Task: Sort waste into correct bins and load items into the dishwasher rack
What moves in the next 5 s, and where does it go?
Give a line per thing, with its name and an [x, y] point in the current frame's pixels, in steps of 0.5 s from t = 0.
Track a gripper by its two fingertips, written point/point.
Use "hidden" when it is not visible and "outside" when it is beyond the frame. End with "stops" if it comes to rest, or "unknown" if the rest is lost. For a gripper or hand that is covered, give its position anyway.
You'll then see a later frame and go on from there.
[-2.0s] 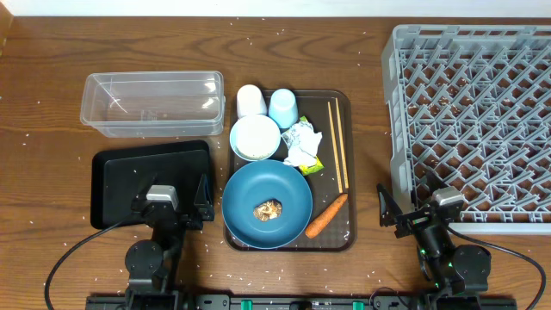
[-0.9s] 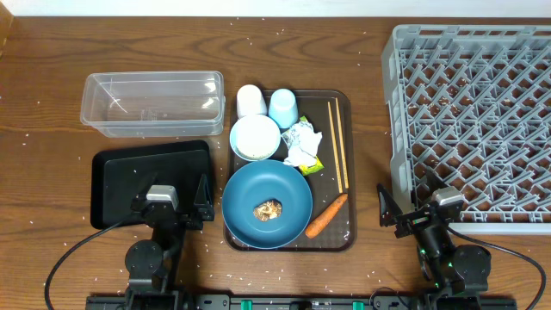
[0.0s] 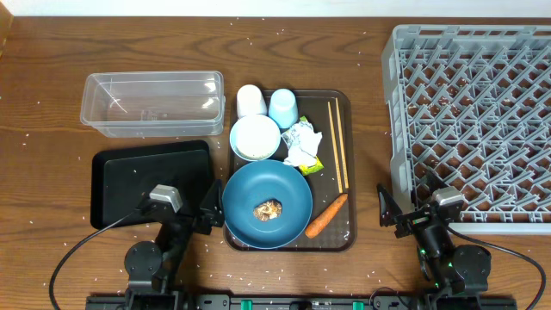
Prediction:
blue plate: [267, 204] [267, 204] [267, 204] [267, 204] [267, 204] [267, 204] [267, 204] [260, 203] [241, 195] [208, 183] [162, 168]
brown mushroom: [268, 210] [268, 210] [268, 210] [268, 210] [268, 210] [268, 210] [267, 210] [267, 211] hidden hidden [165, 192]
carrot: [325, 216] [325, 216] [325, 216] [325, 216] [325, 216] [325, 216] [325, 216] [319, 218] [309, 220] stops
crumpled white napkin: [303, 148] [303, 148] [303, 148] [303, 148] [303, 148] hidden [303, 148] [300, 149] [294, 151] stops
robot's left gripper: [183, 173]/[224, 183] [177, 158]/[221, 163] [230, 118]/[268, 119] [271, 140]/[312, 146] [284, 161]/[324, 164] [300, 195]/[339, 193] [296, 189]/[325, 187] [302, 196]/[307, 196] [304, 190]/[305, 190] [257, 153]/[258, 153] [189, 123]/[190, 123]

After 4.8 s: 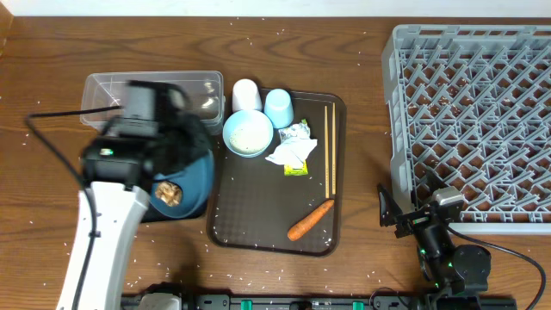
blue plate: [167, 171] [154, 164] [142, 156] [146, 157] [211, 182] [239, 190] [250, 193] [255, 201] [261, 205] [265, 206] [251, 200]
brown mushroom: [169, 193] [161, 191] [152, 188] [136, 203] hidden hidden [127, 207] stops
carrot: [309, 220] [309, 220] [309, 220] [309, 220] [309, 220] [308, 220] [310, 221] [318, 223] [321, 224] [319, 223] [308, 221]
crumpled white napkin: [293, 152] [293, 152] [293, 152] [293, 152] [293, 152] [293, 151] [295, 149] [298, 145] stops
robot's left gripper: [210, 131]/[210, 130] [166, 123]/[167, 122] [133, 131]/[133, 130] [134, 132]/[134, 131] [250, 159]/[251, 159] [292, 174]/[293, 174] [301, 188]/[305, 188] [286, 199]/[314, 202] [313, 212]/[341, 224] [317, 220]/[343, 232] [269, 202]/[295, 209]

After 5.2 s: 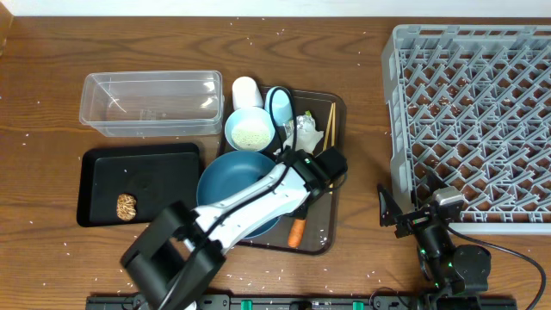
carrot: [301, 220] [301, 220] [301, 220] [304, 220] [308, 220] stops
robot's left gripper: [271, 198]/[298, 205] [304, 213]/[329, 220] [314, 223]/[335, 231] [306, 223]/[328, 231] [307, 221]/[324, 227] [314, 225]/[327, 230] [316, 224]/[329, 229] [316, 226]/[329, 231] [313, 229]/[325, 234] stops

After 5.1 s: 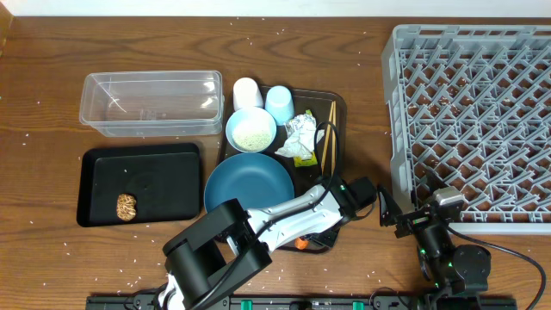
carrot: [310, 221] [312, 220] [306, 203] [214, 154] [153, 171] [149, 194] hidden hidden [153, 197] stops
robot's left gripper: [313, 232]/[322, 237] [314, 232]/[322, 235] [325, 213]/[333, 216] [218, 153]/[226, 149] [163, 177]/[167, 170] [159, 194]/[168, 171] [180, 151]/[202, 129] [256, 104]/[291, 104] [268, 105]/[291, 109] [279, 123]/[298, 128] [272, 126]/[288, 130]

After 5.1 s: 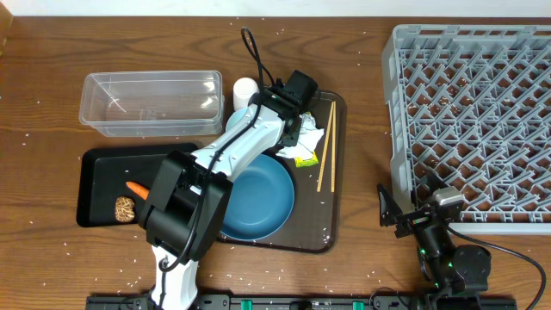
light blue rice bowl: [251, 130] [253, 132] [258, 136] [263, 127] [222, 133] [181, 147] [166, 158] [151, 161] [154, 159] stops
robot's left gripper: [272, 127]/[287, 130] [272, 134]/[280, 136] [288, 140]/[289, 140] [297, 127]/[298, 127] [250, 112]/[251, 111] [191, 126]/[192, 125] [159, 140]/[160, 139] [137, 147]/[137, 146] [139, 147]/[137, 142] [173, 140]/[183, 123] [160, 150]/[175, 129]

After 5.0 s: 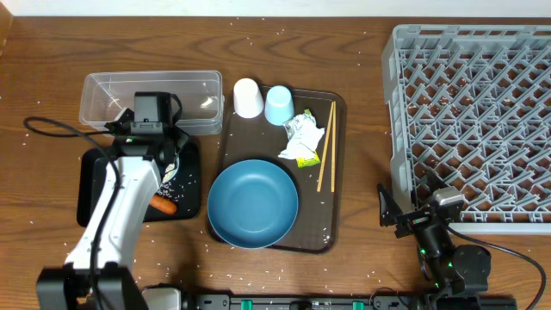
carrot: [152, 200] [152, 200] [152, 200] [152, 200] [152, 200] [152, 201] [151, 212] stops
light blue rice bowl: [156, 162] [156, 162] [155, 163] [154, 166] [154, 169] [155, 170] [160, 182] [165, 178] [164, 168] [157, 170] [155, 183]
robot's left gripper: [159, 150]/[175, 130] [162, 149]/[175, 133] [164, 148]/[174, 135] [169, 142]/[170, 141] [167, 151]/[177, 139] [174, 162]/[183, 153] [179, 163]/[179, 162] [179, 144]/[180, 144] [170, 146]/[171, 145] [139, 153]/[139, 152] [135, 155]/[135, 155]

